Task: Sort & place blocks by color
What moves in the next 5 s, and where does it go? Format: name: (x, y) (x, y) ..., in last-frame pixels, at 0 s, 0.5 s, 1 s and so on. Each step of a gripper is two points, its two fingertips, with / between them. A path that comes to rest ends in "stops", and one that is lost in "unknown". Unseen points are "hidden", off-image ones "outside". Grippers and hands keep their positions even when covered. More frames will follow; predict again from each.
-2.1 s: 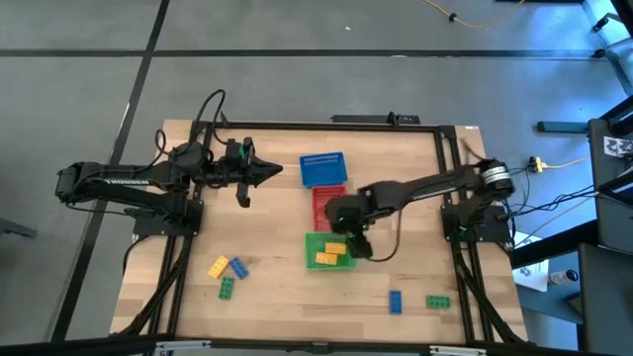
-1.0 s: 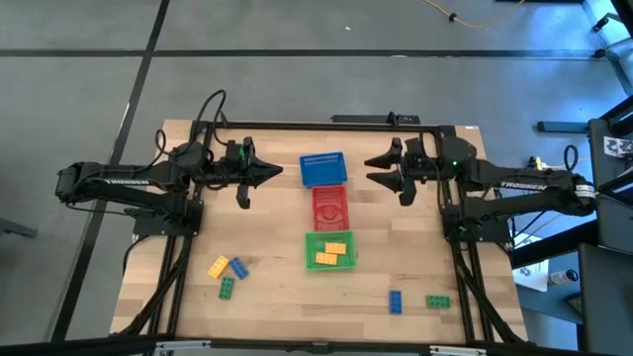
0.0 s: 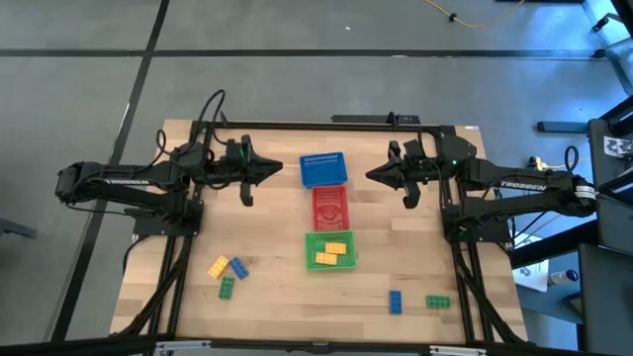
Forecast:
yellow toy brick: (219, 266) (219, 266) (219, 266) (219, 266) (219, 266) (219, 266) hidden hidden hidden hidden (230, 240)
robot's left gripper: (282, 164)/(283, 166) (282, 155)/(283, 168) (279, 156)/(283, 168) (245, 201)/(254, 210) (223, 241)/(233, 251) (219, 255)/(229, 262) (217, 259)/(227, 268) (217, 259)/(227, 268) (216, 259)/(226, 268) (217, 262)/(223, 266) (237, 230)/(241, 233)

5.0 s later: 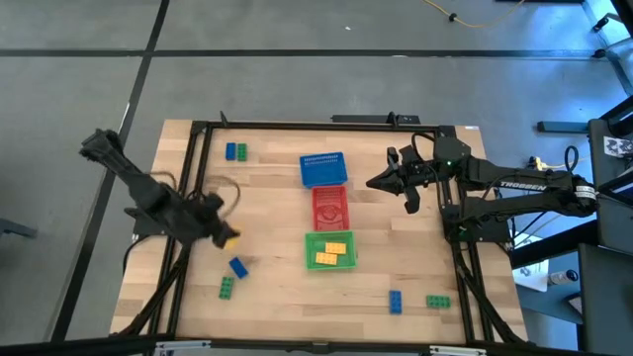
yellow toy brick: (230, 240) (277, 190) (293, 186) (302, 193) (337, 243) (324, 248) stops
robot's left gripper: (237, 230)/(241, 233) (283, 182)/(282, 191) (298, 181)/(297, 189) (308, 189)/(307, 197) (344, 243)/(341, 252) (332, 244)/(329, 252) (328, 246)/(326, 254) (326, 246)/(324, 254) (326, 246)/(324, 255) (327, 244)/(323, 257) (320, 214)/(318, 228)

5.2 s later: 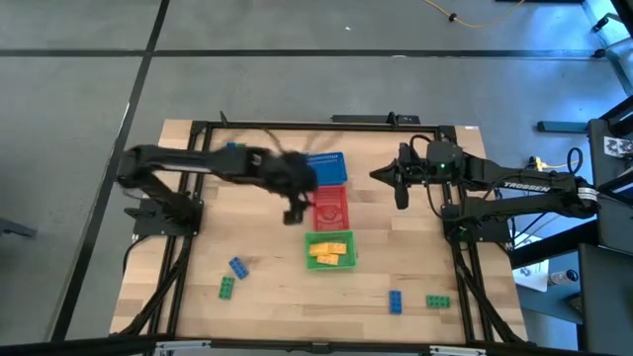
robot's left gripper: (317, 188)/(316, 203) (289, 162)/(291, 177) (283, 171)/(283, 179) (283, 177)/(283, 177) stops
robot's right gripper: (370, 175)/(370, 175) (368, 172)/(368, 172) (368, 169)/(368, 169) (368, 168)/(368, 168) (368, 169)/(368, 168) (367, 172)/(369, 160) (367, 174)/(369, 160) (383, 202)/(390, 195) (409, 263)/(422, 261) (393, 295)/(408, 294) (387, 295)/(402, 294)

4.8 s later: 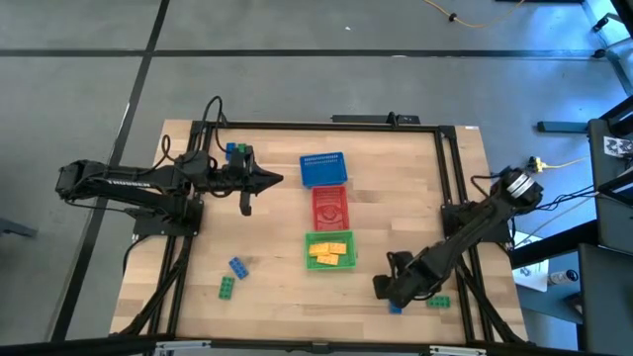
blue toy brick: (396, 302) (396, 302) (396, 302) (397, 300) hidden hidden hidden (340, 182) (340, 182) (334, 184) (332, 184)
robot's left gripper: (283, 178)/(283, 178) (283, 178)/(283, 178) (283, 178)/(283, 178) (283, 178)/(283, 178) (283, 178)/(283, 178) (283, 178)/(283, 178) (283, 176)/(283, 176) (283, 169)/(283, 174) (283, 167)/(284, 178) (321, 175)/(323, 187) (335, 182)/(335, 195)
robot's right gripper: (390, 294)/(405, 293) (386, 295)/(402, 294) (387, 296)/(402, 295) (391, 296)/(400, 295) (399, 278)/(407, 273) (368, 243)/(371, 239) (339, 189)/(339, 182) (338, 181)/(338, 173) (338, 181)/(338, 173) (330, 183)/(330, 176) (330, 184)/(329, 176)

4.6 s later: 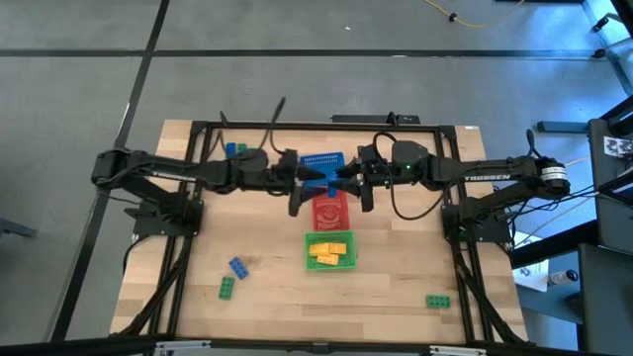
blue toy brick: (332, 184) (332, 184) (332, 184) (333, 186) (334, 188) hidden hidden hidden hidden (336, 213) (336, 213)
robot's left gripper: (327, 177)/(328, 189) (335, 182)/(335, 195) (335, 184)/(335, 191) (331, 178)/(331, 189) (304, 156)/(304, 167) (287, 140)/(287, 153) stops
robot's right gripper: (330, 183)/(330, 175) (330, 183)/(329, 175) (330, 184)/(329, 176) (330, 183)/(329, 175) (331, 186)/(332, 177) (329, 209)/(332, 202) (332, 216)/(335, 209) (333, 214)/(335, 207) (333, 217)/(336, 205) (335, 216)/(337, 203) (345, 202)/(347, 188)

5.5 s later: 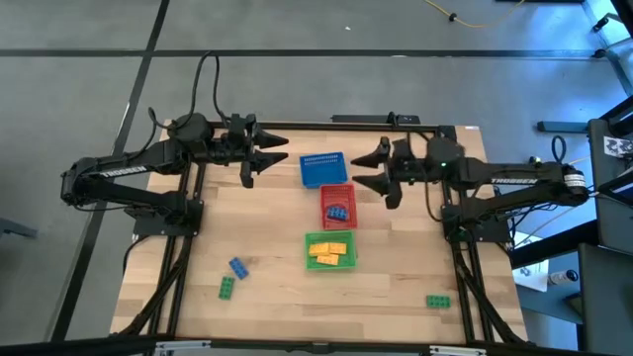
blue toy brick: hidden hidden hidden hidden hidden (230, 151) (230, 151) hidden hidden hidden (238, 128)
robot's left gripper: (288, 141)/(288, 153) (288, 141)/(288, 153) (287, 135)/(288, 147) (232, 127)/(243, 130) (226, 145)/(237, 147) (222, 148)/(237, 149) (221, 150)/(236, 150) (222, 153)/(237, 154) (224, 155)/(236, 155) (229, 155)/(236, 155) (237, 132)/(243, 134)

